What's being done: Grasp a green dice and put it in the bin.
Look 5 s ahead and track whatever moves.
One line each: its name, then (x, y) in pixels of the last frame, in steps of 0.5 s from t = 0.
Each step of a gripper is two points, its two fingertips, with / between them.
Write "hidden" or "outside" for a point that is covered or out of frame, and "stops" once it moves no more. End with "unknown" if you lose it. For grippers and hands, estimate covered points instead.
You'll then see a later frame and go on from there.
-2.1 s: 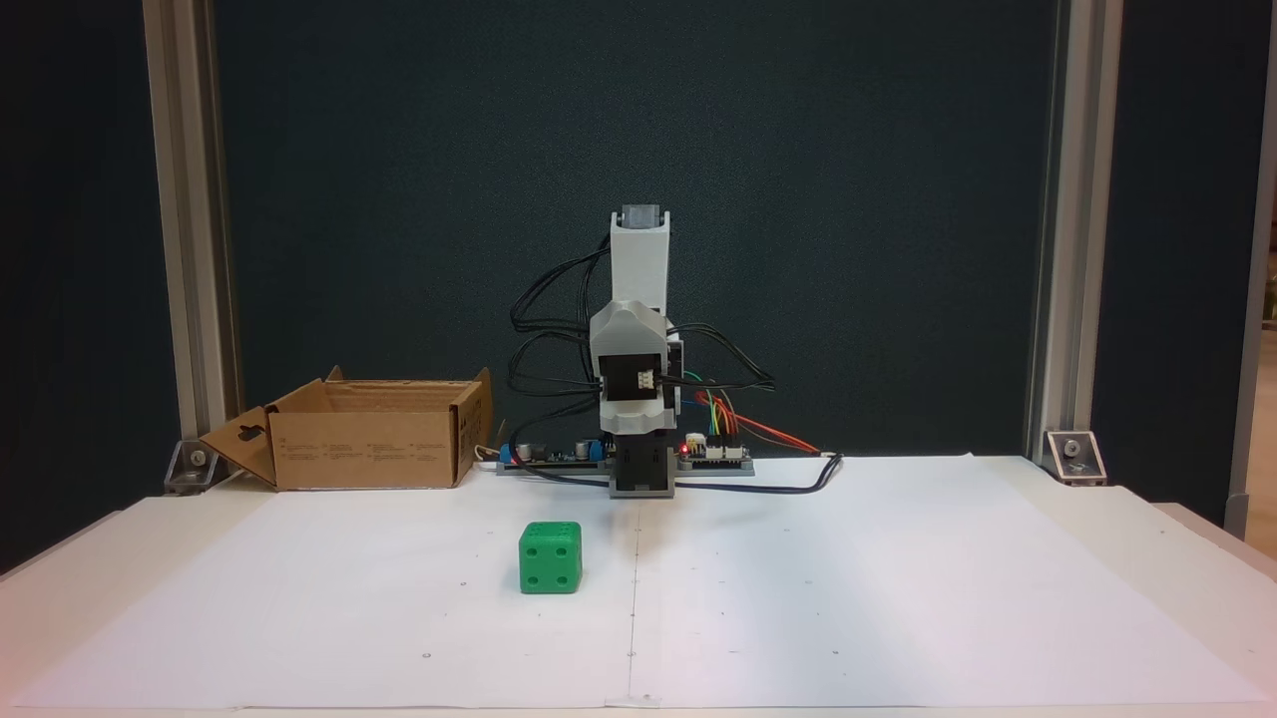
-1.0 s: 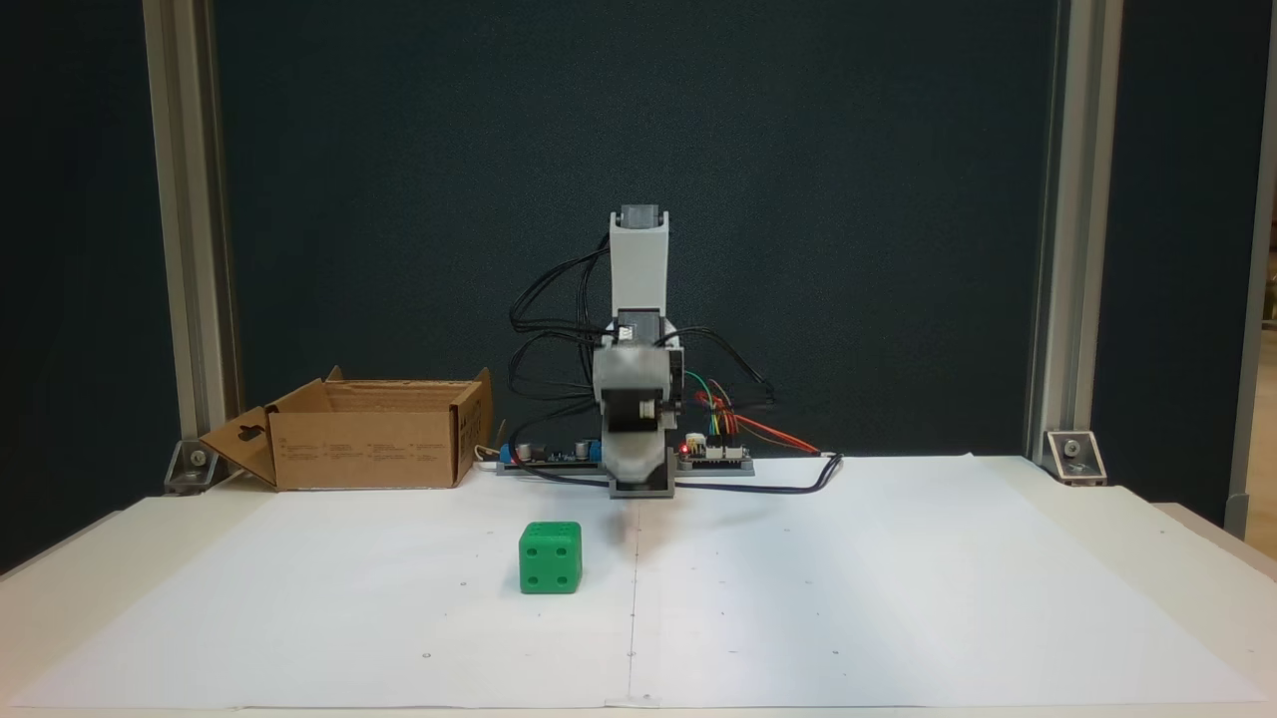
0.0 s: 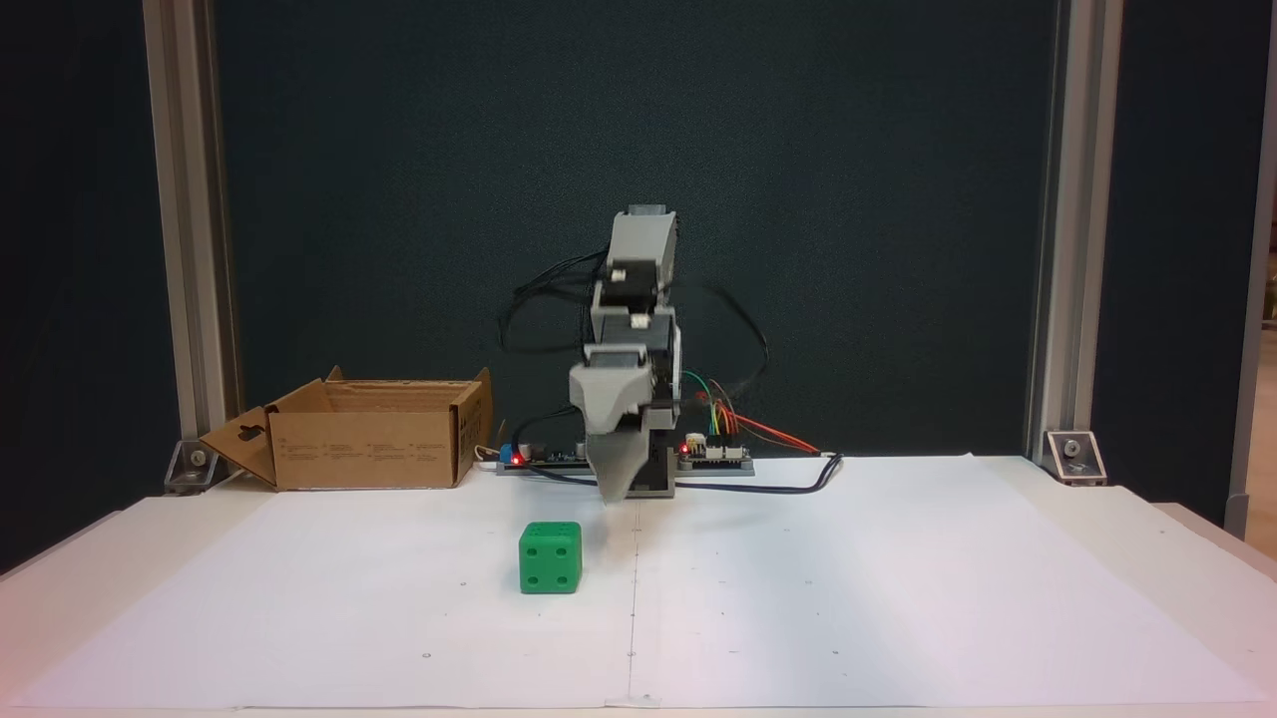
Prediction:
gripper: (602, 442)/(617, 492) (594, 414)/(615, 433) (586, 451)/(608, 444) (591, 477)/(601, 464) (548, 493)/(566, 477) (546, 500)/(565, 482) (546, 512)/(566, 490) (547, 536)/(566, 507) (551, 571)/(570, 538) (550, 590)/(569, 556) (547, 610)/(566, 574)

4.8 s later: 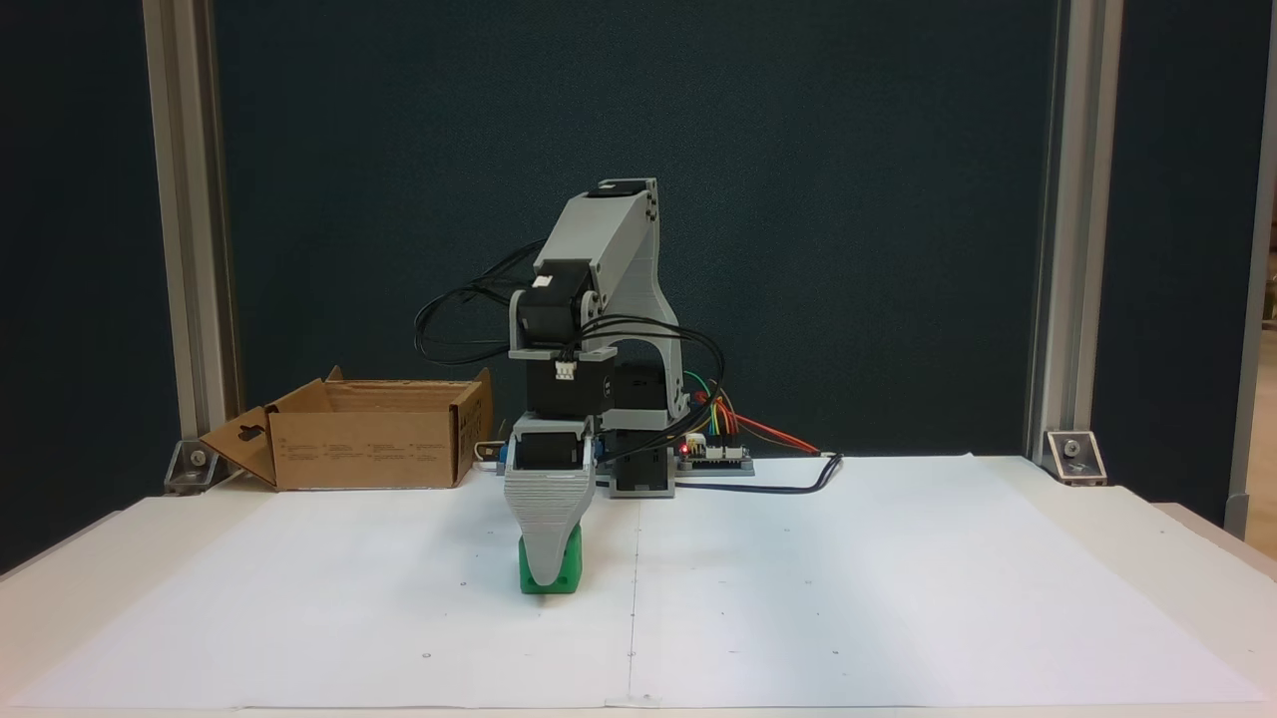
green dice: (551, 556) (551, 556) (551, 556) (551, 556) (557, 548) (579, 424) (488, 334) (385, 361) (357, 409) hidden hidden
gripper: (549, 600)/(568, 565) (545, 611)/(564, 577) (542, 612)/(562, 577) (537, 611)/(558, 579) (544, 602)/(555, 585) (563, 452)/(575, 442) (466, 372)/(495, 373) (355, 361)/(385, 372) (327, 384)/(366, 399) (248, 256)/(297, 304) (367, 136)/(413, 226)

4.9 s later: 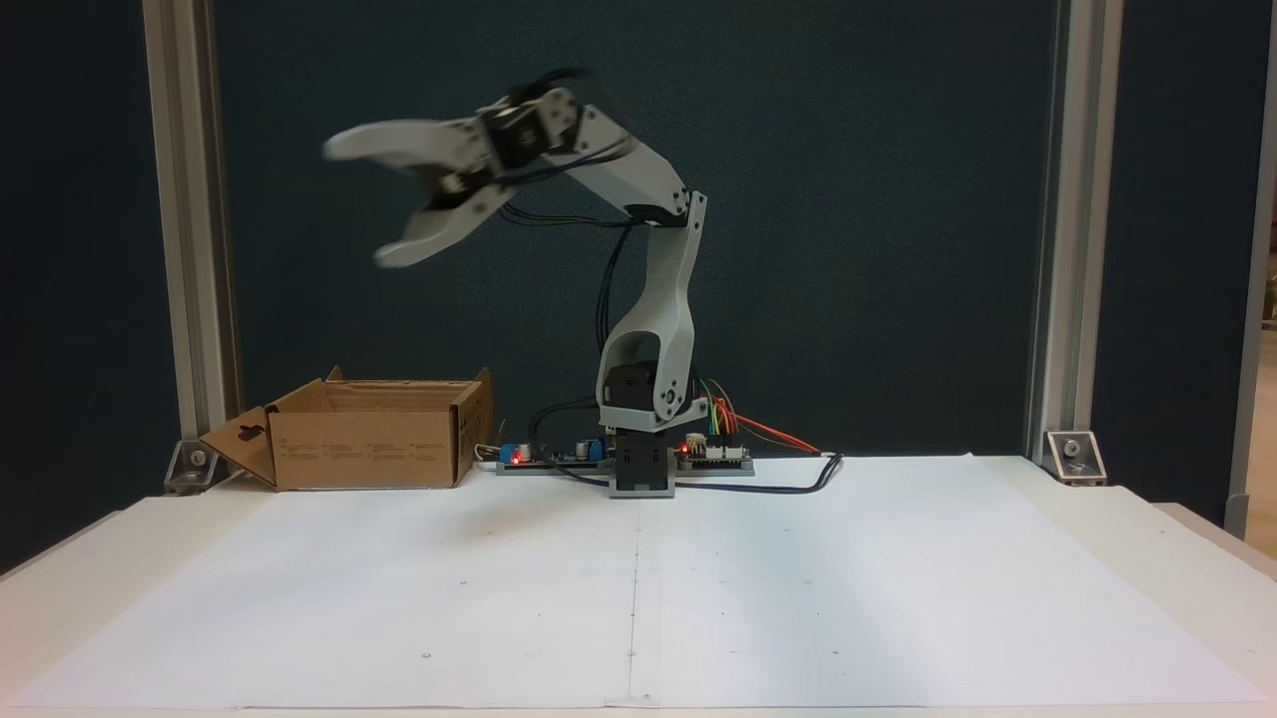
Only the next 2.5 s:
gripper: (305, 152)/(357, 236) (608, 291)/(622, 357) (608, 450)/(623, 501) (608, 348)/(619, 429) (612, 297)/(620, 380) (618, 307)/(626, 390)

